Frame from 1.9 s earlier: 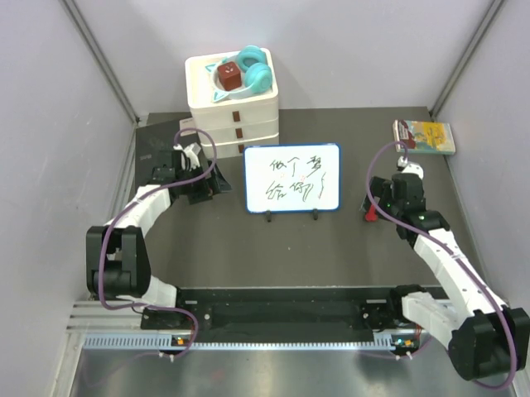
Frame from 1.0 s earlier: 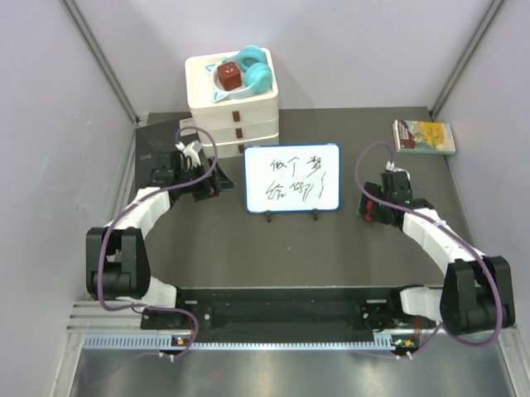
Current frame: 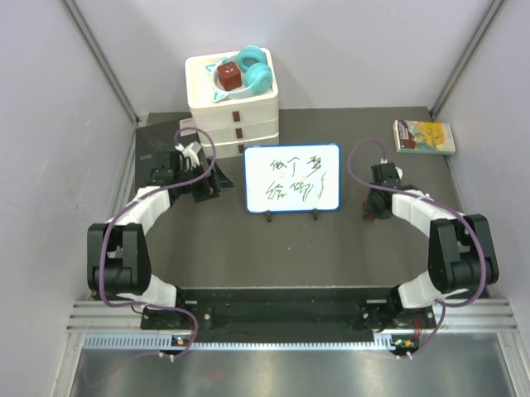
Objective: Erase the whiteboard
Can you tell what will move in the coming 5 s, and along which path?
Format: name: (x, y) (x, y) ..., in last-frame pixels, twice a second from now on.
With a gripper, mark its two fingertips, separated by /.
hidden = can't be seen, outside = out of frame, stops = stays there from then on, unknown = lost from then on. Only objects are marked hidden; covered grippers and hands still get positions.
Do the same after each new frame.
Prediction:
red eraser: (369, 210) (368, 206) (363, 199) (352, 197) (337, 190) (323, 183) (323, 185) (325, 186) (329, 188) stops
robot's left gripper: (220, 194)/(235, 186) (223, 204)/(237, 195) (225, 221)/(235, 211) (237, 212)/(239, 201) (245, 209)/(250, 202) (249, 207)/(254, 203) (251, 207)/(255, 204) (253, 207)/(255, 205) (254, 206)/(255, 205) stops
robot's right gripper: (370, 213)/(373, 214) (370, 211)/(371, 211) (365, 205)/(365, 205) (356, 203)/(356, 203) (337, 195)/(338, 195) (326, 186)/(327, 186) (326, 192)/(327, 192) (329, 192)/(330, 192) (333, 191)/(334, 191) stops

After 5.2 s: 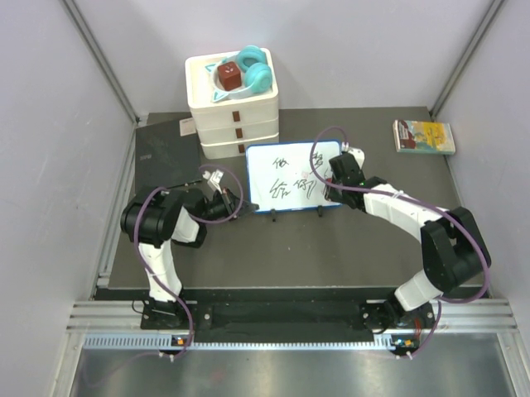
red eraser: (330, 189) (329, 187) (308, 187) (273, 191) (266, 194) (288, 181) (316, 169) (328, 167) (316, 168) (279, 174) (250, 180)
robot's right gripper: (333, 194)/(334, 194) (332, 192)/(333, 192) (315, 191)/(316, 191) (270, 200)/(270, 200) (272, 198)/(272, 198) (296, 185)/(297, 185) (326, 174)/(327, 174) (334, 172)/(334, 172) (319, 174)/(320, 174) (273, 182)/(274, 182) (254, 190)/(254, 190)

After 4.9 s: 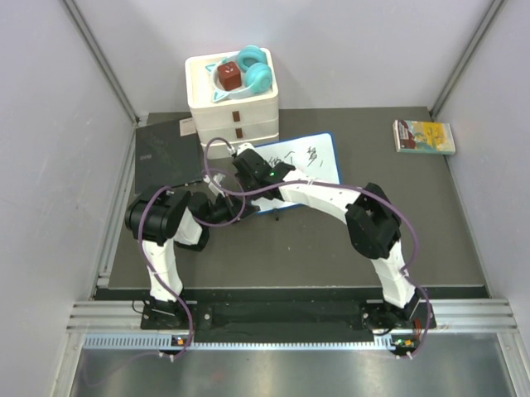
red eraser: (245, 183) (270, 166) (308, 161) (331, 159) (325, 160) (304, 160) (255, 171) (279, 158) (313, 147) (322, 149) (301, 156)
robot's right gripper: (253, 191)/(253, 191) (275, 173)/(275, 173) (312, 166)/(313, 166) (338, 164)/(338, 164) (328, 165)/(328, 165) (307, 163)/(308, 163) (259, 172)/(259, 172) (266, 168)/(266, 168) (324, 149)/(324, 149) (332, 151)/(333, 151) (305, 159)/(305, 159)

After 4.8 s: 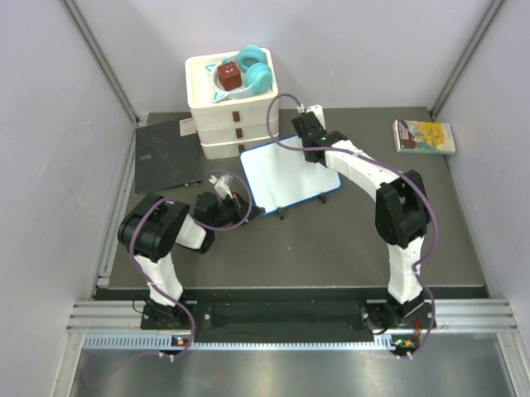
red eraser: (311, 151) (281, 166) (266, 169) (269, 160) (291, 147) (312, 144) (325, 160) (306, 184) (285, 197) (293, 198) (314, 225)
robot's right gripper: (318, 154)/(318, 154) (285, 170)/(286, 170) (261, 175)/(261, 175) (265, 171)/(265, 171) (292, 151)/(293, 151) (315, 148)/(315, 148) (326, 160)/(327, 160) (312, 181)/(312, 181) (288, 200)/(289, 200) (295, 200)/(295, 200) (317, 230)/(322, 229)

